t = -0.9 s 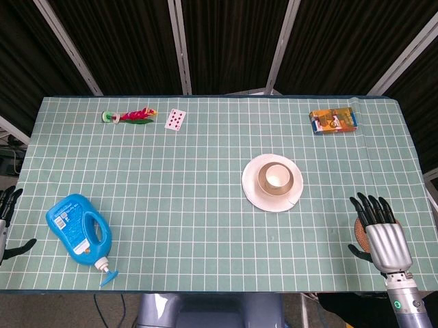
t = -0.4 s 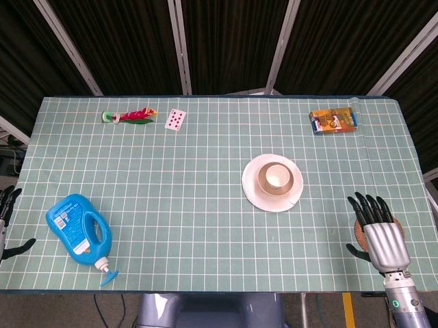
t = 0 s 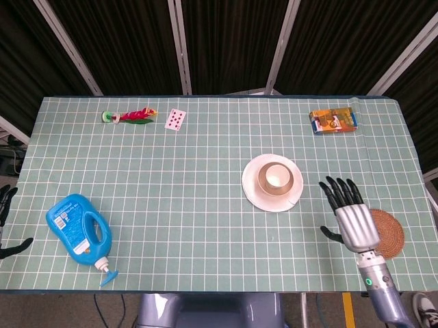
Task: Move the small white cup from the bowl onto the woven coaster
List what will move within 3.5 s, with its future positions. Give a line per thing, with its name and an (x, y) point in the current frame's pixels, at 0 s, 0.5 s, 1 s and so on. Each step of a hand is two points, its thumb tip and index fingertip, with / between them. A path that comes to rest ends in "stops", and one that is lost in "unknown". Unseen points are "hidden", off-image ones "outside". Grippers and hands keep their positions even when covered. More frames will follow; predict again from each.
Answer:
small white cup: (277, 177) (277, 177) (277, 177) (279, 178) (280, 172) (327, 179) (330, 189) (330, 195)
right robot hand: (321, 228)/(320, 182) (287, 197)/(285, 182) (285, 191)/(284, 178) (284, 189)/(284, 185) (283, 184)/(283, 180) (331, 192)/(331, 189) (333, 201)/(333, 197) (331, 206)/(331, 203)

